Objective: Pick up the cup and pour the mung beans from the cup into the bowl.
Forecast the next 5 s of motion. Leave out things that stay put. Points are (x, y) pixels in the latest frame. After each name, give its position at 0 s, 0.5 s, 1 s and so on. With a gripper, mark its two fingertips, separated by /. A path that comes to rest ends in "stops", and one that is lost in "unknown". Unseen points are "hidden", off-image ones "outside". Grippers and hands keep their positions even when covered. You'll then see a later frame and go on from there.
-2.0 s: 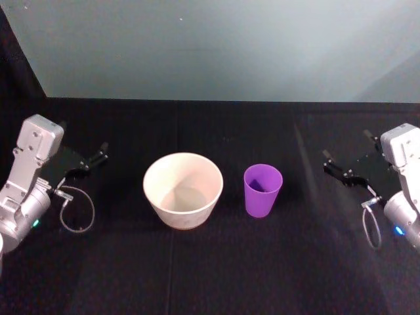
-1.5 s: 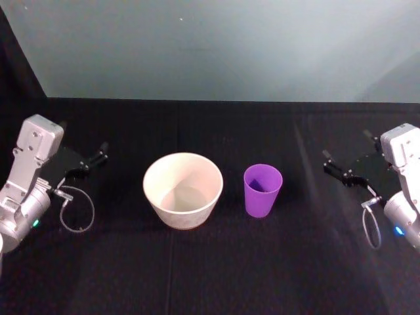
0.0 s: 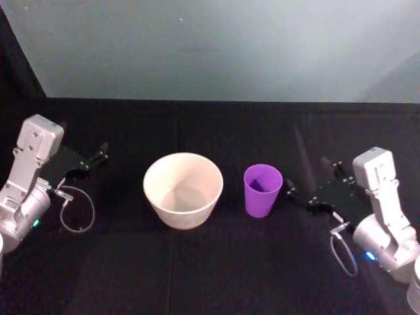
purple plastic cup: (262, 190) (261, 191) (262, 194) (262, 196) (261, 195) (259, 192) (260, 192) (257, 190) (265, 165) (269, 146) (268, 143)
robot's right gripper: (288, 180)/(323, 159) (272, 196)/(306, 173) (279, 198)/(314, 175) (282, 213)/(317, 190) (268, 218)/(302, 192) (243, 200)/(276, 177) (234, 197)/(266, 175) (234, 194)/(257, 178) (242, 170)/(267, 154) (245, 143)/(271, 129) (245, 143)/(271, 129)

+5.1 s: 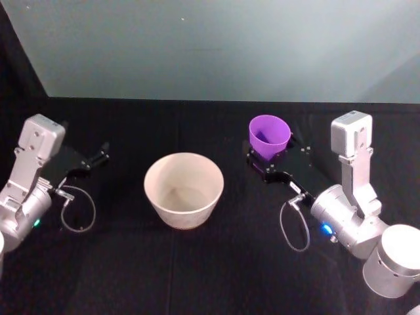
purple plastic cup: (268, 142) (266, 142) (266, 142) (266, 142) (266, 142) (266, 142) (266, 142) (267, 142) (257, 137) (247, 133) (234, 132)
robot's right gripper: (245, 143)/(271, 129) (245, 143)/(272, 130) (245, 143)/(271, 130) (245, 143)/(271, 129) (245, 143)/(271, 129) (245, 143)/(271, 129) (245, 143)/(271, 129) (245, 143)/(271, 130) (245, 143)/(271, 130) (233, 140)/(259, 121) (211, 141)/(230, 114)

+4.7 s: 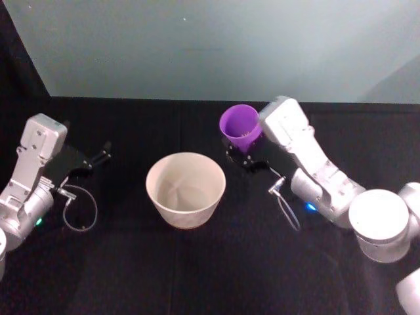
purple plastic cup: (243, 131) (228, 134) (213, 136) (207, 146) (205, 152) (206, 155) (207, 156) (206, 156) stops
green mung beans: (247, 140) hidden hidden hidden hidden (199, 168) (199, 169) (194, 173) (189, 180) (186, 186) (184, 190)
robot's right gripper: (223, 139)/(246, 115) (207, 144)/(223, 115) (201, 149)/(209, 118) (196, 158)/(198, 127) (195, 165)/(193, 135) (200, 168)/(196, 138) (203, 167)/(197, 138) (203, 167)/(194, 139) stops

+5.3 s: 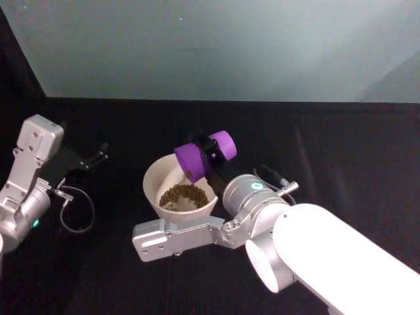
purple plastic cup: (204, 156) (203, 157) (207, 157) (207, 158) (207, 158) (206, 157) (204, 155) (201, 152) (218, 136) (240, 125) (255, 128)
robot's right gripper: (202, 166)/(192, 139) (202, 168)/(190, 141) (203, 168)/(190, 142) (203, 169)/(190, 143) (204, 170)/(190, 144) (206, 166)/(190, 142) (203, 161)/(180, 144) (206, 158)/(182, 142) (213, 143)/(211, 113) (228, 131)/(246, 102) (238, 135)/(264, 112)

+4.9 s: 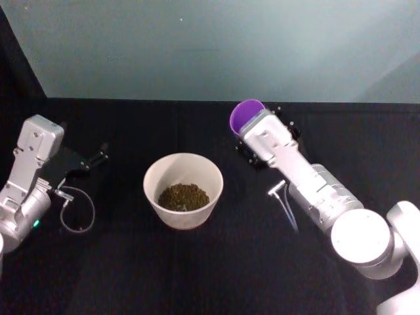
purple plastic cup: (255, 125) (255, 140) (256, 156) (253, 162) (251, 167) (253, 170) (254, 171) stops
robot's right gripper: (238, 132)/(263, 108) (242, 152)/(266, 134) (238, 161)/(261, 143) (236, 164)/(259, 148) (232, 170)/(254, 155) (230, 170)/(261, 149) (233, 156)/(266, 135) (274, 132)/(312, 118) (290, 144)/(327, 132) (294, 148)/(332, 135) (294, 147)/(333, 135)

